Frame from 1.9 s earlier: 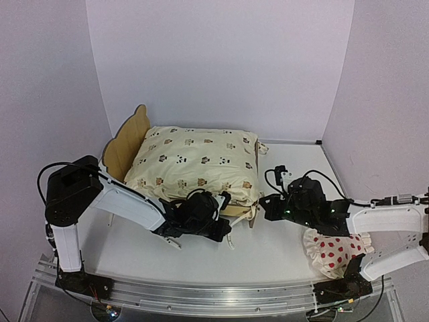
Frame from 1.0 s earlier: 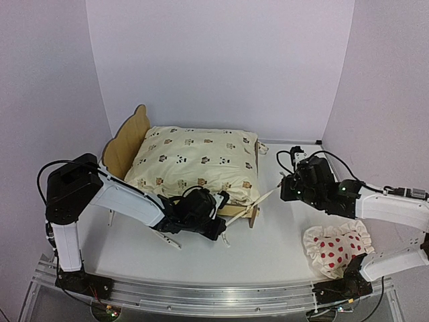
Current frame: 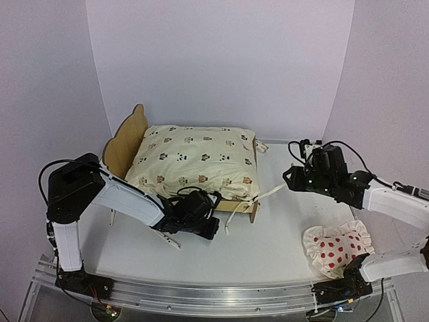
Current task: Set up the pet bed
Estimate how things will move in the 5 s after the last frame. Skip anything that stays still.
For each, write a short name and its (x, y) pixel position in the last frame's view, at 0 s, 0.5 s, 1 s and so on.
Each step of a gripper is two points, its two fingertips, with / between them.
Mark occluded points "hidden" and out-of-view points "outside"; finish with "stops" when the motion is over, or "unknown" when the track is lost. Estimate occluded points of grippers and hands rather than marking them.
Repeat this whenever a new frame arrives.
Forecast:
wooden pet bed frame: (178, 170) (178, 170) (179, 171) (181, 172) (189, 174) (190, 174) (190, 174) (193, 175) (205, 177) (215, 181) (219, 186)
cream animal-print ruffled mattress: (196, 164) (196, 164) (197, 165) (199, 167) (206, 174) (206, 174) (206, 174) (208, 176) (213, 181) (216, 188) (217, 197)
robot's left gripper: (215, 228)/(216, 228) (192, 228)/(201, 231) (177, 221)/(185, 223) (166, 212)/(173, 214) (156, 214)/(163, 216) (154, 211)/(160, 212) (154, 211)/(160, 212) (153, 211)/(160, 212) (154, 207)/(160, 208) (151, 193)/(157, 194) (157, 177)/(163, 179)
robot's right gripper: (284, 175)/(292, 176) (262, 151)/(273, 154) (251, 162)/(257, 165) (257, 171)/(260, 173) (260, 195)/(269, 199) (275, 157)/(289, 163) (273, 142)/(281, 147) (269, 166)/(274, 170) (278, 187)/(283, 192) (269, 230)/(277, 231) (270, 249)/(282, 248)

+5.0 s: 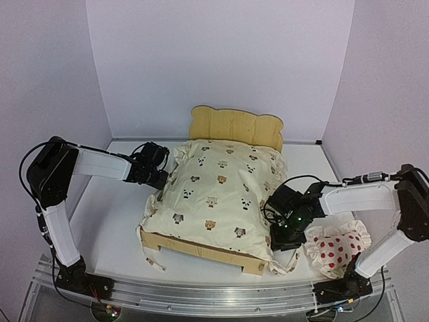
wooden pet bed frame: (219, 186) (219, 186) (219, 186) (218, 186) (217, 188) (217, 187) (227, 185) (239, 187) (243, 186) (246, 183) (249, 180)
cream animal-print ruffled mattress: (217, 197) (217, 197) (217, 197) (216, 198) (216, 200) (217, 199) (222, 195) (227, 195) (228, 192) (232, 189) (233, 185)
robot's left gripper: (157, 178)/(162, 180) (154, 165)/(169, 170) (155, 177)/(169, 180) (181, 229)/(187, 232) (180, 236)/(190, 240) (165, 216)/(179, 222) (143, 194)/(158, 197) (127, 214)/(137, 215) (140, 222)/(148, 223) (147, 204)/(154, 204) (152, 192)/(161, 193)
robot's right gripper: (269, 250)/(280, 249) (280, 182)/(302, 179) (275, 116)/(294, 115) (266, 123)/(275, 123) (270, 126)/(273, 125) (277, 132)/(281, 131) (296, 142)/(300, 141) (312, 159)/(316, 159) (315, 166)/(319, 166) (314, 170)/(318, 171) (309, 174)/(317, 176)

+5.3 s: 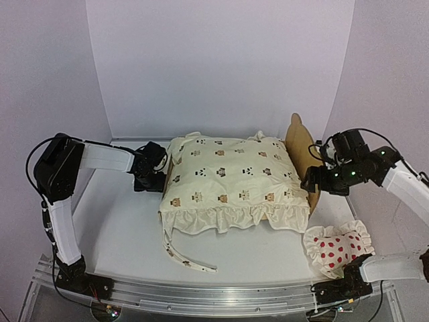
cream animal-print ruffled mattress: (234, 184) (234, 184) (234, 184) (234, 184) (236, 183) (241, 182) (245, 180) (247, 179) stops
robot's left gripper: (146, 188)/(164, 189) (122, 177)/(148, 174) (109, 186)/(133, 181) (112, 189)/(134, 185) (112, 184)/(132, 180) (124, 179)/(141, 176) (161, 192)/(171, 195) (179, 200)/(187, 204) (192, 206)/(200, 212) (204, 200)/(204, 201) (207, 167)/(207, 167)
robot's right gripper: (302, 185)/(326, 189) (269, 146)/(292, 149) (172, 207)/(193, 194) (167, 209)/(184, 197) (178, 206)/(178, 206) (194, 187)/(194, 187) (209, 173)/(209, 172) (215, 165)/(215, 165) (215, 165)/(216, 164) (219, 165)/(219, 165) (223, 163)/(223, 163)

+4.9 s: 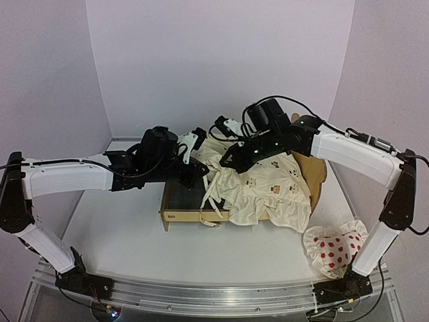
robot's left gripper: (207, 170)/(208, 171) (196, 164)/(196, 164) (190, 157)/(190, 157) (188, 168)/(188, 168) (185, 173)/(185, 173) (177, 179)/(177, 180) (181, 161)/(183, 162) (187, 174)/(187, 174) (170, 164)/(189, 170) (173, 180)/(188, 183) (180, 189)/(195, 192)
robot's right gripper: (223, 163)/(223, 163) (223, 165)/(224, 165) (223, 165)/(223, 165) (223, 166)/(223, 166) (218, 170)/(218, 169) (215, 170)/(215, 170) (214, 169)/(215, 168) (215, 168)/(216, 168) (215, 162)/(215, 162) (216, 154)/(216, 153) (219, 149)/(219, 149)

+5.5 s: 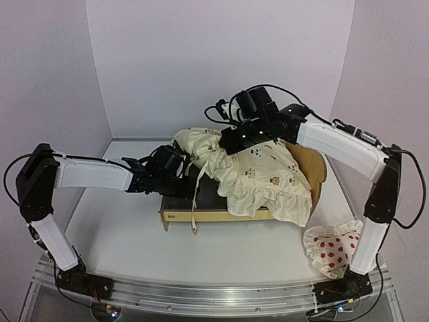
robot's left gripper: (183, 189)/(199, 191) (189, 191)/(200, 192) (197, 197)/(200, 197) (201, 196)/(202, 196) (198, 186)/(198, 186) (188, 189)/(203, 193) (199, 192)/(211, 198) (204, 198)/(204, 198) (204, 185)/(204, 185) (196, 199)/(197, 199) (205, 188)/(205, 188)

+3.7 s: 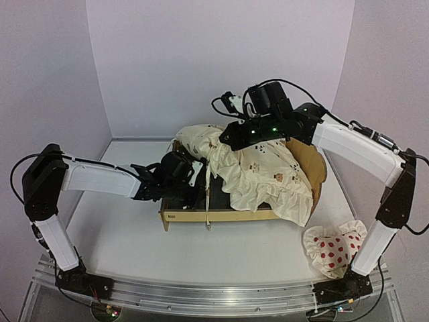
robot's left gripper: (204, 196)/(205, 196) (201, 188)/(202, 189) (199, 193)/(199, 193) (206, 192)/(206, 192) (207, 194)/(207, 194) (199, 185)/(210, 195) (190, 168)/(202, 178) (188, 189)/(195, 194) (198, 197)/(198, 197) (196, 172)/(196, 173) (196, 182)/(196, 182)
robot's right gripper: (222, 138)/(223, 138) (222, 142)/(222, 141) (221, 146)/(222, 146) (222, 148)/(223, 148) (223, 150)/(224, 150) (225, 147)/(225, 147) (225, 140)/(226, 140) stops

